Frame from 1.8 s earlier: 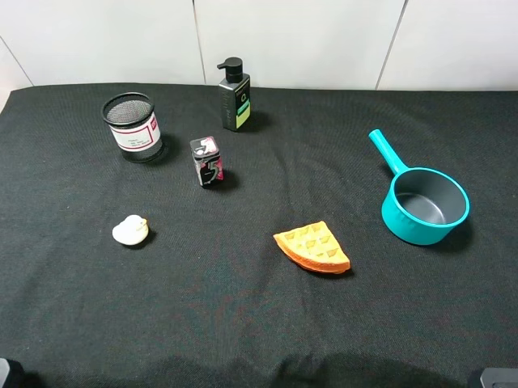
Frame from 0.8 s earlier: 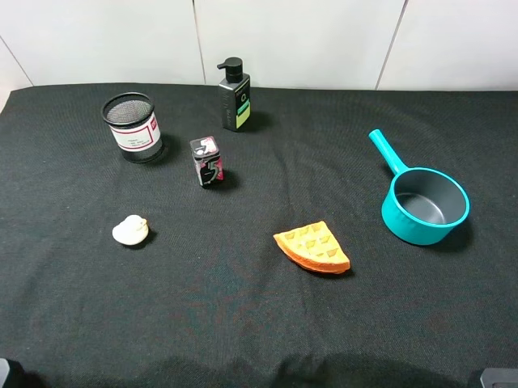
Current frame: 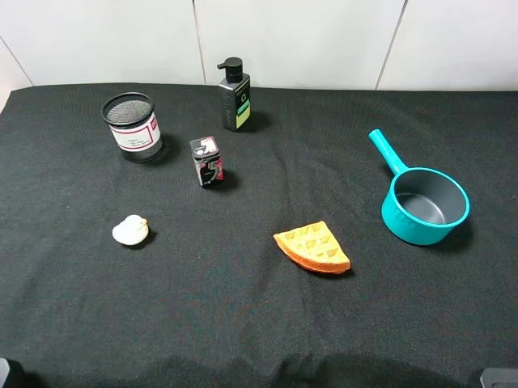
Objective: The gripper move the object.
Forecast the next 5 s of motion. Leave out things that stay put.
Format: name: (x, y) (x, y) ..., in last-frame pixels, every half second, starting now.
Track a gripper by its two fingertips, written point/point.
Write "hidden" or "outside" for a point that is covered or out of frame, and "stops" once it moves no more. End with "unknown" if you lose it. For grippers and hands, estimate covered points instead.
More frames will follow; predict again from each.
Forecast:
black robot gripper: outside outside outside (28, 180)/(31, 171) (81, 210)/(85, 202) (120, 235)/(125, 228) (128, 243)/(132, 236) (135, 242)/(138, 236) (138, 241)/(137, 232) (139, 241)/(133, 229) (140, 241)/(129, 226)

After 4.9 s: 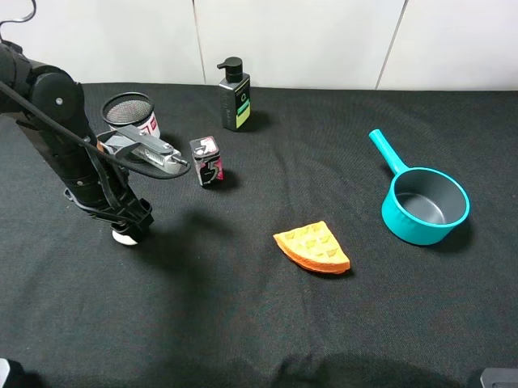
white rubber duck: (130, 230) (130, 230) (130, 230) (130, 230) (130, 231) (129, 231) (128, 232) (126, 226) (122, 190) (118, 155) (116, 132)
black robot gripper: (140, 242)/(129, 226) (141, 239)/(126, 222) (143, 238)/(124, 218) (144, 240)/(126, 221) (145, 242)/(127, 223) (143, 242)/(127, 224) (141, 242)/(127, 225) (139, 234)/(126, 219) (137, 198)/(120, 182) (135, 162)/(114, 146) (134, 139)/(111, 123)

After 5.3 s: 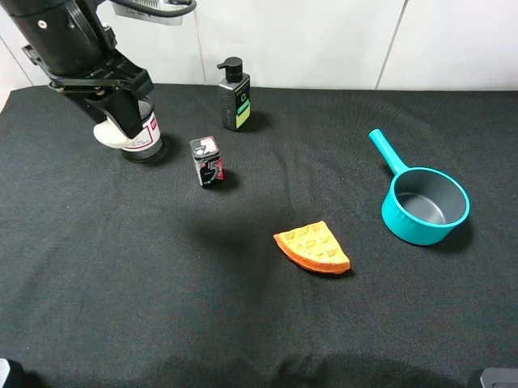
white rubber duck: (116, 131) (124, 107) (171, 95) (236, 108) (287, 139) (337, 170) (340, 187) (346, 190) (346, 192) (347, 194) (348, 198)
black robot gripper: (134, 138)/(111, 121) (142, 115)/(118, 99) (187, 104)/(163, 88) (251, 118)/(228, 101) (301, 150)/(282, 133) (350, 181)/(333, 164) (352, 197)/(336, 181) (358, 201)/(341, 184) (359, 203)/(342, 186) (359, 204)/(342, 187) (364, 207)/(336, 183)

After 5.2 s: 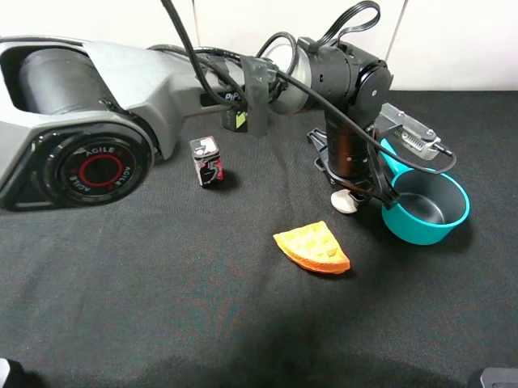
black robot gripper: (366, 208)/(333, 181) (366, 193)/(328, 164) (365, 179)/(324, 147) (367, 156)/(321, 122) (377, 101)/(321, 64) (325, 78)/(265, 38) (156, 131)/(108, 90) (36, 192)/(4, 150) outside outside outside

